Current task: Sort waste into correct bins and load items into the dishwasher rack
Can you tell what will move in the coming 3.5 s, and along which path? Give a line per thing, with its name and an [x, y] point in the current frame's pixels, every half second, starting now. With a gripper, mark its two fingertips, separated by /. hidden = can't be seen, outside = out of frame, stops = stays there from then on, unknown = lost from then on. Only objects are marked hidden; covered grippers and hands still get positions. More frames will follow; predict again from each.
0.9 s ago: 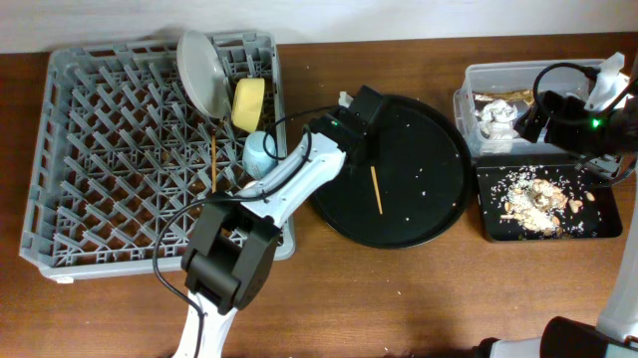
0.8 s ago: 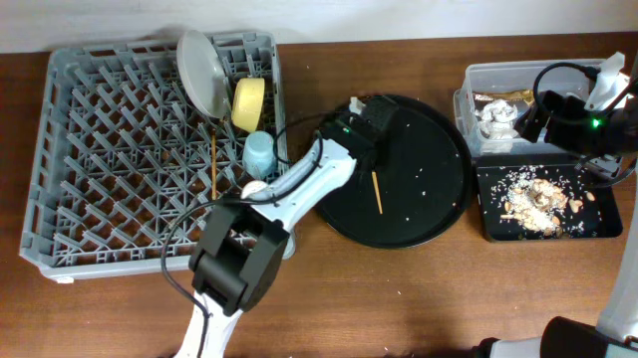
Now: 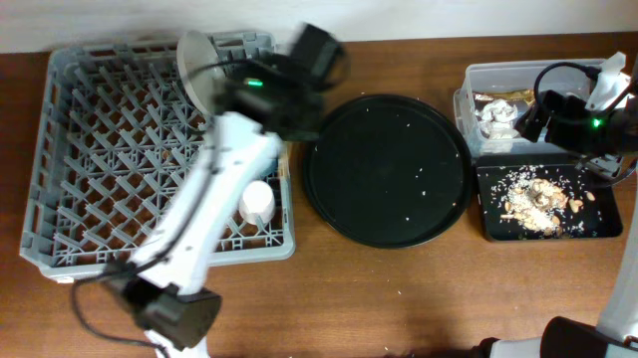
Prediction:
wooden chopstick: [282, 137] [231, 175] stops
robot's left gripper: [310, 120]/[310, 120] [220, 171]/[225, 171] [133, 139]/[201, 123] [133, 139]/[200, 123] [133, 138]/[200, 123] [133, 138]/[200, 123] [133, 146]/[197, 136] [162, 229]/[216, 225]
robot's right gripper: [517, 125]/[568, 150] [517, 125]/[568, 150] [517, 125]/[568, 150] [471, 109]/[539, 101] [436, 218]/[486, 210] [432, 222]/[481, 214] stops

